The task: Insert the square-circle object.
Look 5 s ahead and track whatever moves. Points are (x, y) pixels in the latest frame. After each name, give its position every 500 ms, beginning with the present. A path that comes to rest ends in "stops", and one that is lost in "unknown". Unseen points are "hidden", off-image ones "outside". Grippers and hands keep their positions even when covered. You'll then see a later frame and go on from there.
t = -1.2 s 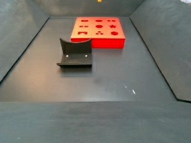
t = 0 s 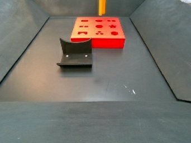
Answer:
yellow two-pronged square-circle peg: (102, 7) (107, 9) (107, 10) (107, 9) (107, 8) (108, 7) (111, 8) (113, 9) (113, 10) stops

